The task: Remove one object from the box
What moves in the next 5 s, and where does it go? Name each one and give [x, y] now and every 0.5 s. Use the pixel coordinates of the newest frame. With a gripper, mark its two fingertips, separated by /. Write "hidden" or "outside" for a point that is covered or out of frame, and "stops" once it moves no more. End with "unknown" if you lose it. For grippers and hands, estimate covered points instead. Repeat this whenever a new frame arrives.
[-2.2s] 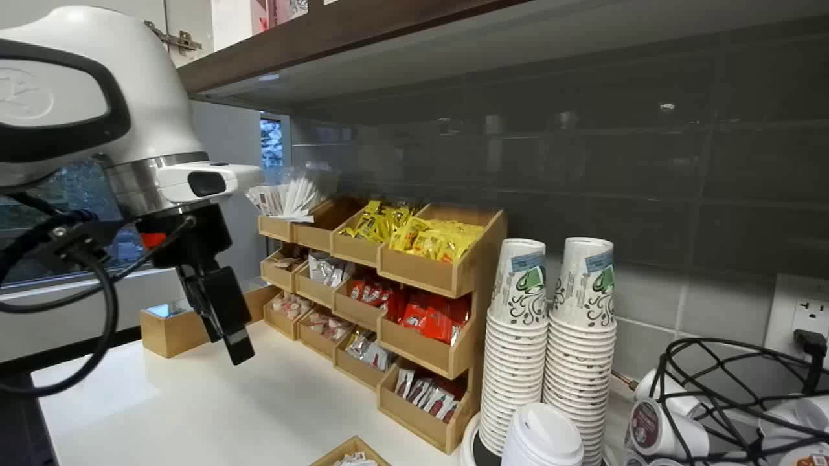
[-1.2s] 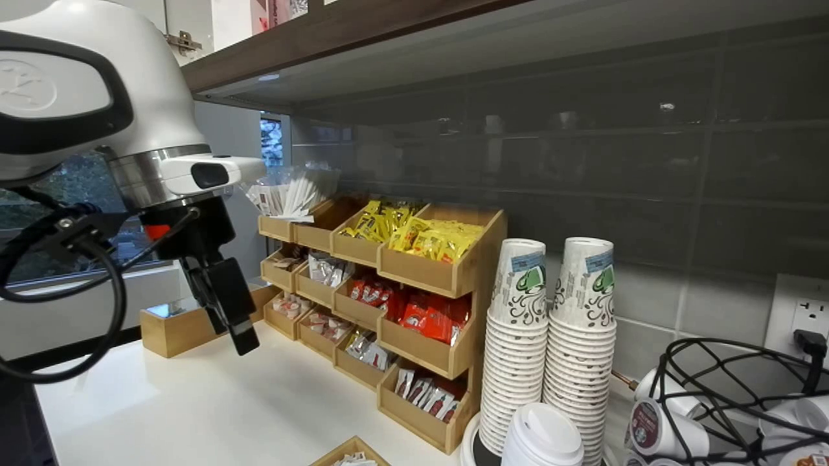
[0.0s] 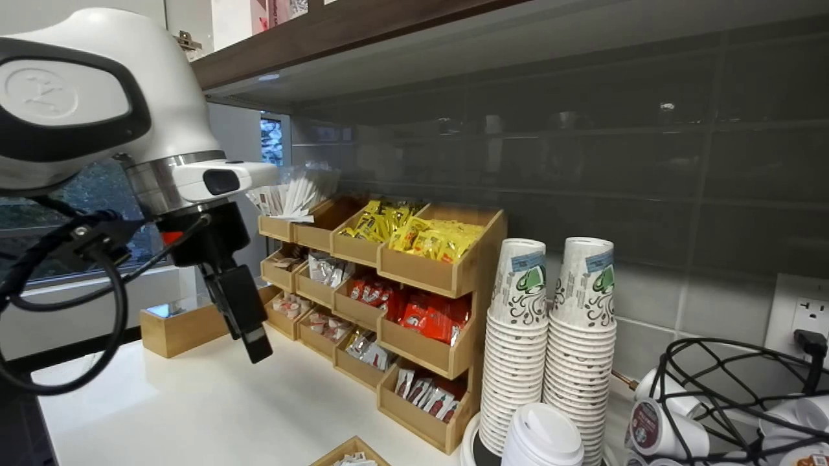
gripper: [264, 358]/[243, 338] [271, 362]/[251, 342] [283, 387]/[269, 357] [297, 438]/[288, 392] [317, 438]/[304, 392] [324, 444]/[309, 398] [332, 453]/[315, 406] [347, 465]/[327, 417] outside/[336, 427] outside/[341, 441] outside/[337, 448]

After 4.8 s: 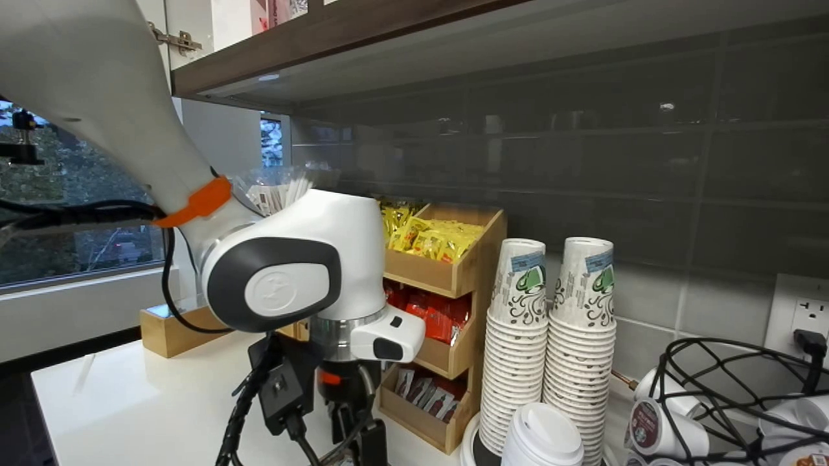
small white packet: hidden hidden hidden hidden hidden hidden hidden hidden [351, 461] [344, 446] [346, 442]
gripper: outside/[340, 444] outside/[337, 450] outside/[343, 453] outside/[341, 459] outside/[338, 465] outside outside outside [344, 462]/[344, 462] [335, 439]/[334, 439] [333, 430]/[333, 430]

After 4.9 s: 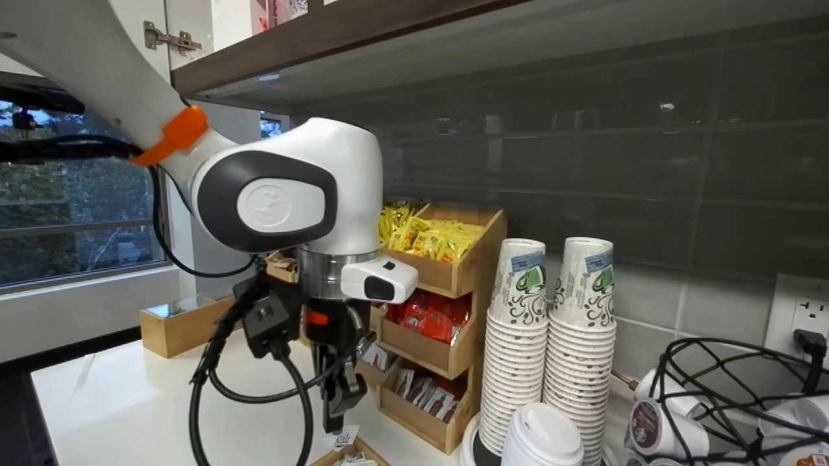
small white packet: [343, 436] [353, 459] stops
gripper: [333, 430]/[333, 430] [333, 432]/[332, 431] [333, 441]/[329, 433] outside/[319, 432] outside/[312, 451] outside outside outside outside [325, 459]/[325, 459] [326, 444]/[320, 434]

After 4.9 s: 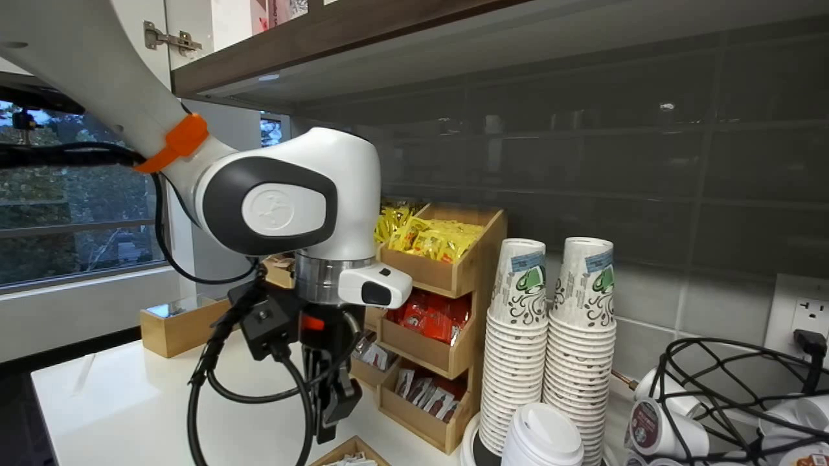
gripper: [326, 442]/[322, 435] outside/[309, 436] outside/[310, 449] outside outside/[326, 459] outside/[329, 460] outside/[329, 442] [338, 454]/[338, 453] [342, 452]/[338, 446] [355, 460]/[333, 430] outside/[330, 444]

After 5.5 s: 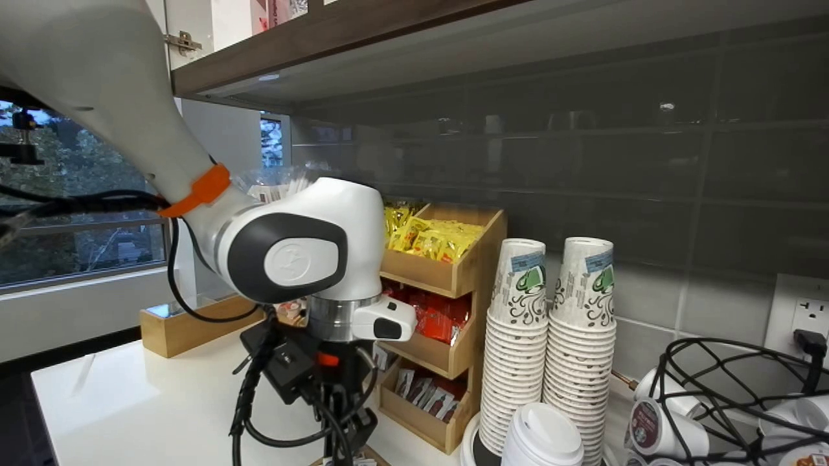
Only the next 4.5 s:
small white packet: [347, 463] [341, 461] [337, 460] [338, 460] [338, 459] [332, 448] [327, 437] [297, 430] [238, 436] [221, 443]
gripper: outside/[332, 461] outside [343, 454]/[340, 451] [341, 456]/[340, 455] [341, 458]/[340, 457] [340, 458]/[340, 458] [338, 437]/[338, 437] [299, 425]/[299, 424] [238, 431]/[238, 431] [220, 441]/[213, 430]

